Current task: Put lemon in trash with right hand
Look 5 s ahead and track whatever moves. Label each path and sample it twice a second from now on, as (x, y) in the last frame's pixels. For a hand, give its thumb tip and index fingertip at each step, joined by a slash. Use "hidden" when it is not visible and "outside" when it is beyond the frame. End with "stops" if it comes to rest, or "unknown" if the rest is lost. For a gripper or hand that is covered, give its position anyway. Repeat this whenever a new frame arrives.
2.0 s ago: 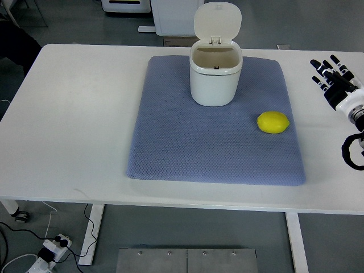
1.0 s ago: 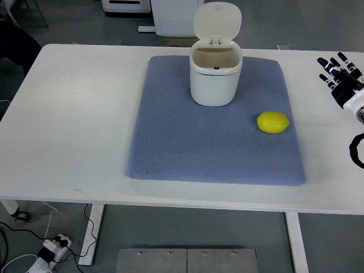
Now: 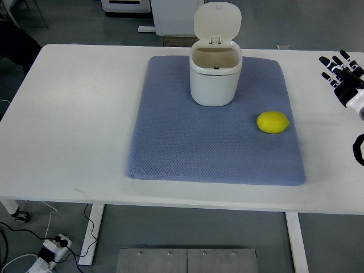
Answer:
black and white robot hand: (320, 58)/(341, 51) (327, 63)/(351, 40) (329, 64)/(347, 26) (331, 68)/(342, 26) (328, 78)/(330, 32) (317, 96)/(308, 47) (305, 112)/(285, 66) (298, 119)/(274, 77) (291, 119)/(268, 78) (284, 123)/(264, 95) (277, 129)/(258, 102)

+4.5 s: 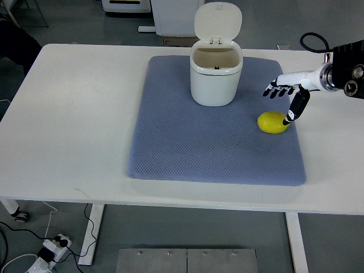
yellow lemon: (273, 122) (273, 122) (273, 122) (273, 122) (273, 122) (274, 123) (273, 126) (281, 117) (292, 101) (293, 70) (279, 49)
black and white robot hand: (284, 123)/(264, 95) (277, 129)/(258, 102) (270, 135)/(252, 109) (271, 136)/(254, 111) (271, 134)/(256, 113) (272, 133)/(258, 116) (269, 135)/(258, 119) (276, 125)/(265, 109) (286, 110)/(275, 94) (287, 78)/(276, 62) (272, 58)/(263, 41)

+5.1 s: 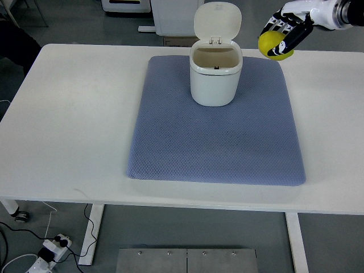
yellow lemon: (276, 46) (249, 36) (233, 37) (229, 45) (226, 47) (221, 42) hidden hidden hidden hidden hidden
black and white robot hand: (268, 54)/(260, 37) (241, 45)/(234, 27) (224, 44)/(218, 26) (220, 53)/(216, 35) (217, 54)/(214, 37) (212, 49)/(210, 26) (213, 54)/(211, 6) (220, 63)/(215, 17) (244, 61)/(242, 17) (264, 55)/(270, 15) (270, 55)/(284, 22)

